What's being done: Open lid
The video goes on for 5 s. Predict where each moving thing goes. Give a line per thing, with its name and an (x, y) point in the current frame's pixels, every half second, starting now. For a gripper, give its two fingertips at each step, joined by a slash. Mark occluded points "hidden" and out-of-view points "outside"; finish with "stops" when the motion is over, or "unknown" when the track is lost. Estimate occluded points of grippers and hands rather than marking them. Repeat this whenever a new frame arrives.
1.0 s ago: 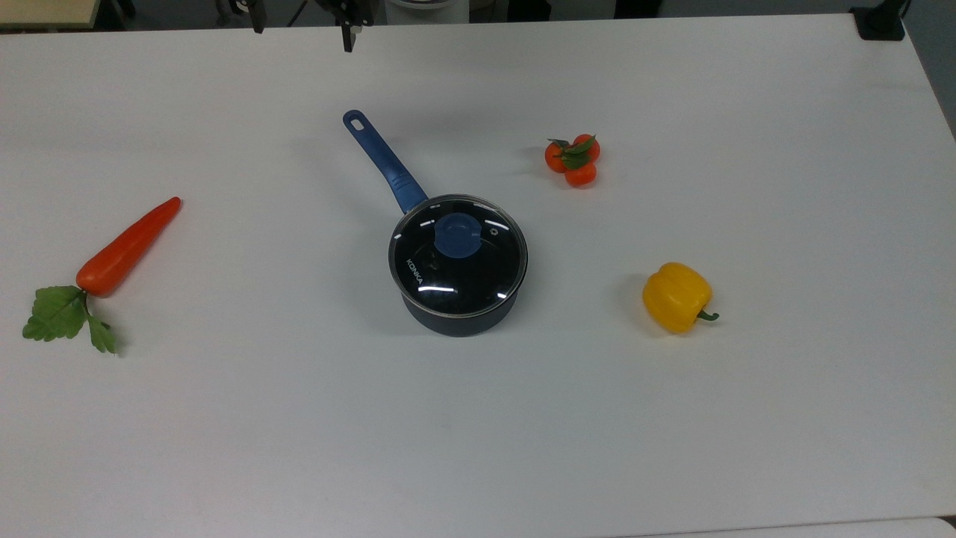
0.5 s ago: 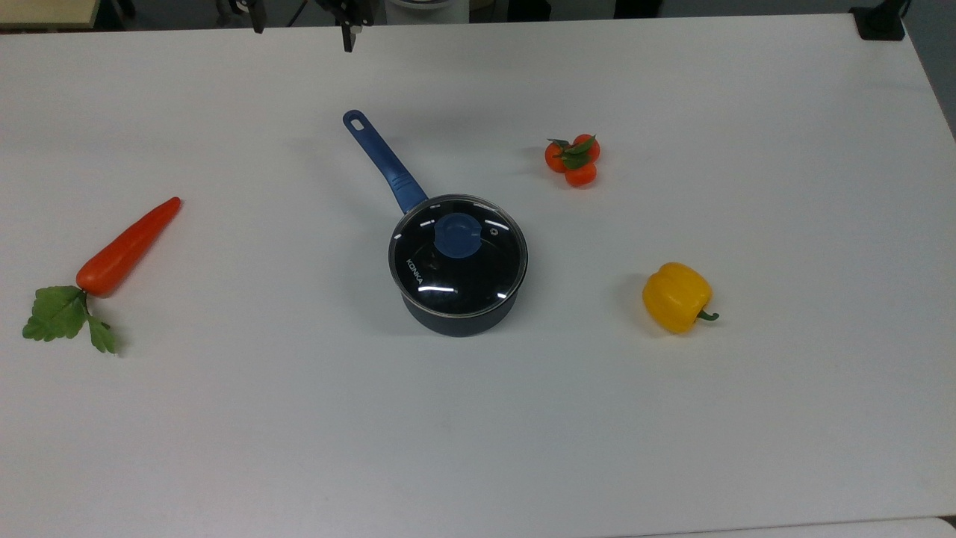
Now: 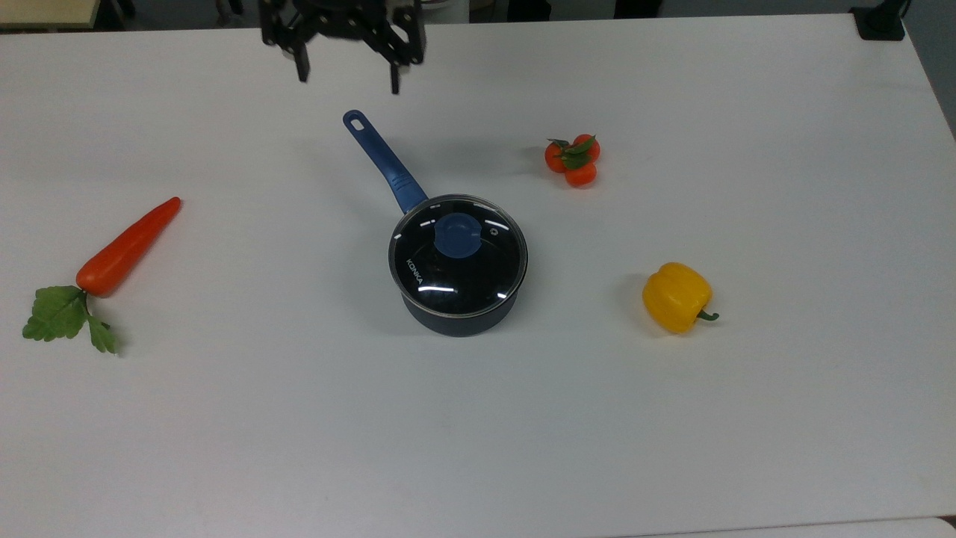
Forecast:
glass lid with blue knob: (459, 254) (459, 254) (459, 254) (459, 254) (459, 254) (459, 254) (457, 254) (411, 226) (332, 200) (279, 191) (290, 198)
gripper: (310, 79)/(393, 90) (384, 168)/(464, 170) (412, 211)/(487, 210) (417, 227)/(489, 225) (425, 232)/(485, 231) (426, 236)/(484, 236) (434, 237)/(480, 237) (424, 204)/(473, 204) (278, 173)/(325, 181) (252, 166)/(294, 176) (267, 176)/(306, 185)

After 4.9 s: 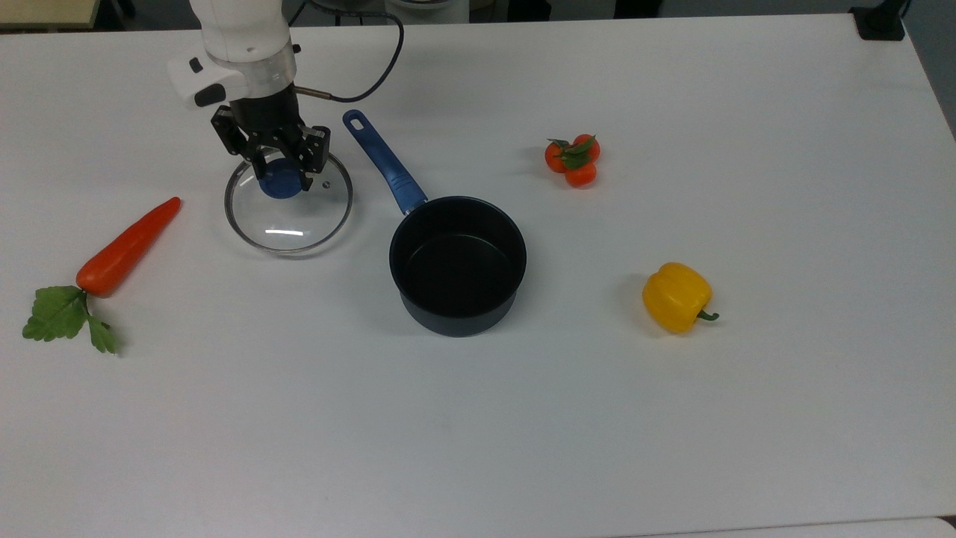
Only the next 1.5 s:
gripper: (264, 175)/(304, 184) (270, 179)/(308, 188) (256, 174)/(308, 187) (235, 146)/(300, 162)

